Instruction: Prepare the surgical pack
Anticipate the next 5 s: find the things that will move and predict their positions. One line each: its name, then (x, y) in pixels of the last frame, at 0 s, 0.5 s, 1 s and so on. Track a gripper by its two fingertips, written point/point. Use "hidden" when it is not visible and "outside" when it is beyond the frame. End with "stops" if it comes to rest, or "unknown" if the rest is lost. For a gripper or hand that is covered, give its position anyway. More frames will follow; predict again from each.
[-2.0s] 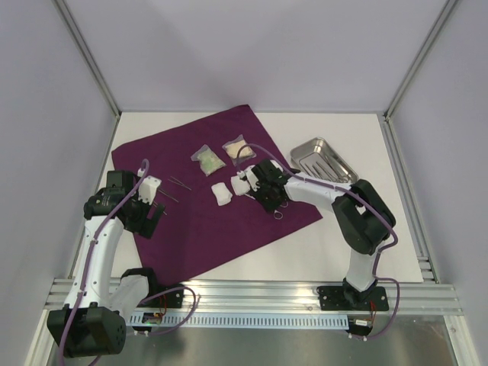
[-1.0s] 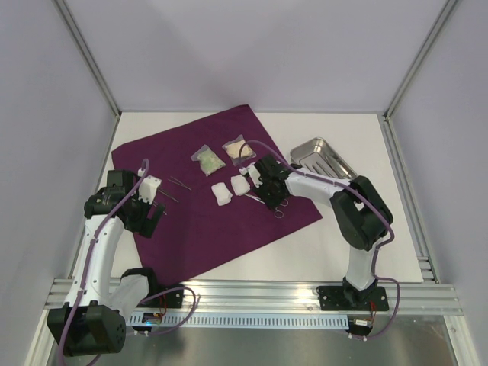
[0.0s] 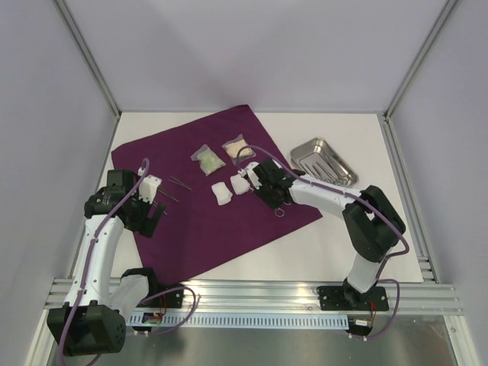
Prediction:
ring-handled steel forceps: (270, 201) (289, 179) (311, 165) (326, 175) (326, 176) (326, 176) (326, 176) (326, 176) (326, 176) hidden hidden
steel tweezers: (156, 206) (156, 206) (156, 206) (156, 206) (156, 206) (156, 206) (156, 206) (156, 206) (156, 205) (165, 188) (177, 183)
robot's left gripper: (128, 221)/(152, 232) (128, 221)/(152, 232) (127, 221)/(152, 231) (128, 219)/(152, 230) (128, 216)/(152, 224) (128, 190)/(149, 186) (144, 212)/(161, 205) (153, 209)/(161, 205) (157, 206)/(157, 206) (158, 184)/(158, 184) (181, 187)/(181, 187)
robot's right gripper: (273, 203)/(273, 203) (276, 197)/(276, 197) (321, 165)/(321, 165) (324, 172)/(325, 172) (314, 159)/(325, 156) (259, 175)/(270, 172) (259, 194)/(269, 191) (259, 195)/(270, 192) (260, 196)/(271, 193) (239, 190)/(254, 179) (203, 203)/(208, 183)

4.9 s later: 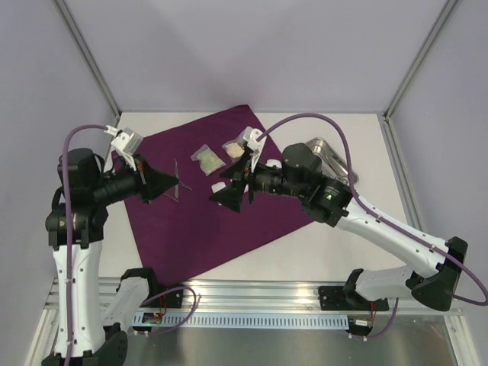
steel tweezers: (176, 179) (181, 194) (183, 199) (169, 186) (161, 178) (161, 179) (161, 179) (171, 177) (180, 190) (182, 196) (176, 191)
robot's left gripper: (178, 178)/(178, 178) (183, 193)/(183, 193) (185, 199)/(185, 199) (169, 179)/(169, 179) (162, 177)/(162, 177) (162, 179)/(162, 179) (163, 180)/(163, 180) (148, 181)/(170, 192) (169, 181)/(184, 206) (178, 178)/(184, 193) (182, 185)/(182, 185)
robot's right gripper: (209, 196)/(219, 176) (195, 208)/(197, 195) (184, 214)/(186, 206) (185, 207)/(190, 196) (165, 199)/(173, 188) (161, 194)/(170, 185) (163, 189)/(163, 189) (176, 184)/(176, 184) (185, 198)/(185, 198) (184, 204)/(184, 204) (183, 203)/(183, 203)

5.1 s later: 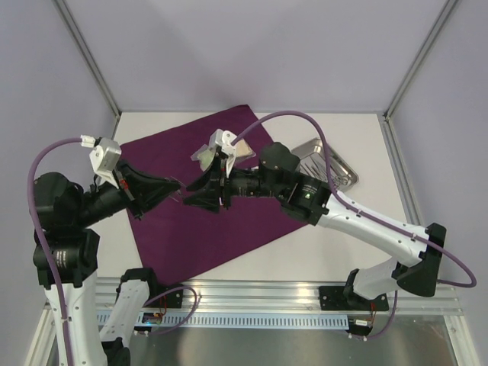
steel tweezers: (174, 188) (161, 183) (161, 183) (161, 183) hidden hidden (329, 162) (333, 166) stops
robot's left gripper: (179, 181)/(179, 181) (159, 171)/(159, 171) (158, 172)/(158, 172) (159, 173)/(159, 173) (140, 173)/(167, 175) (137, 180)/(164, 185) (136, 188)/(162, 194) (137, 188)/(162, 193) (136, 187)/(161, 193) stops
robot's right gripper: (183, 200)/(186, 188) (168, 199)/(183, 181) (160, 188)/(168, 178) (159, 185)/(162, 182) (181, 171)/(181, 171) (308, 141)/(308, 141) (324, 161)/(324, 161) (332, 163)/(332, 163) (331, 165)/(331, 165) (330, 166)/(332, 164) (329, 161)/(336, 155)

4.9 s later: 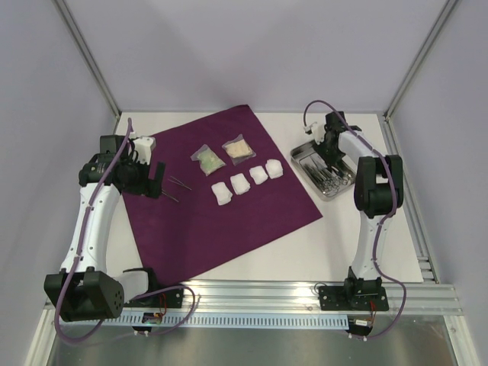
long steel tweezers: (166, 194) (166, 194) (166, 194) (167, 193) (166, 193) (164, 195) (155, 180) (145, 182) (147, 185) (149, 186) (162, 183)
robot's left gripper: (135, 186)/(160, 192) (137, 185)/(157, 178) (149, 188)/(158, 182) (154, 196)/(164, 189) (159, 191)/(162, 189) (161, 191)/(161, 191) (150, 172)/(150, 172) (140, 174)/(140, 174) (145, 179)/(145, 179) (146, 179)/(146, 179) (144, 183)/(160, 182)
robot's right gripper: (329, 166)/(333, 162) (335, 132)/(349, 128) (325, 156)/(340, 155) (326, 162)/(341, 161) (326, 163)/(341, 162) (326, 162)/(341, 161) (265, 161)/(283, 153) (165, 184)/(177, 170) (142, 197)/(153, 185) (148, 194)/(152, 191) (162, 189)/(162, 189)

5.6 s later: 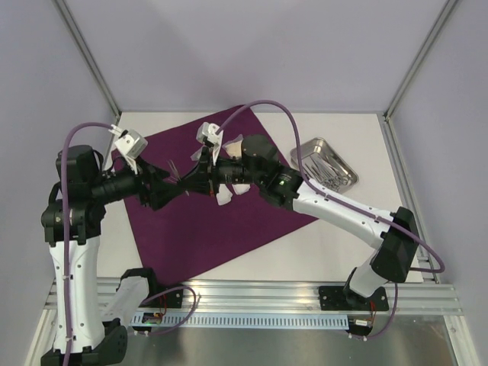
long steel tweezers: (178, 178) (176, 177) (173, 176) (169, 175) (169, 175) (184, 168) (313, 157) (334, 161) (336, 163) stops
robot's left gripper: (170, 173)/(184, 187) (180, 168)/(185, 176) (178, 166)/(178, 166) (170, 163)/(170, 163) (169, 163)/(169, 163) (148, 163)/(173, 165) (127, 176)/(157, 179) (130, 184)/(158, 187) stops
robot's right gripper: (177, 184)/(177, 184) (177, 188)/(177, 188) (178, 185)/(187, 170) (170, 174)/(178, 166) (167, 174)/(167, 174) (185, 167)/(185, 167) (309, 143)/(309, 143) (332, 157)/(332, 157) (337, 160)/(337, 160) (338, 164)/(338, 163) (336, 165)/(337, 164)

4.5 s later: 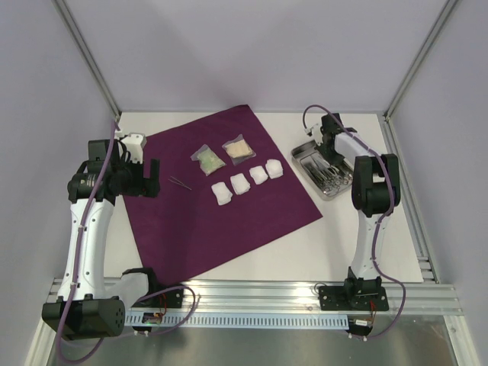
robot's left gripper: (132, 185)/(159, 188) (132, 185)/(159, 188) (131, 185)/(159, 188) (111, 188)/(142, 188) (109, 188)/(140, 188) (112, 188)/(143, 188) stops
robot's right gripper: (337, 164)/(338, 163) (336, 165)/(338, 164) (334, 151)/(340, 147) (210, 156)/(224, 142) (181, 197)/(191, 188) (184, 189)/(189, 185) (178, 191)/(184, 185) (171, 184)/(185, 175) (178, 185)/(186, 181) (185, 185)/(185, 185) (190, 194)/(190, 194)

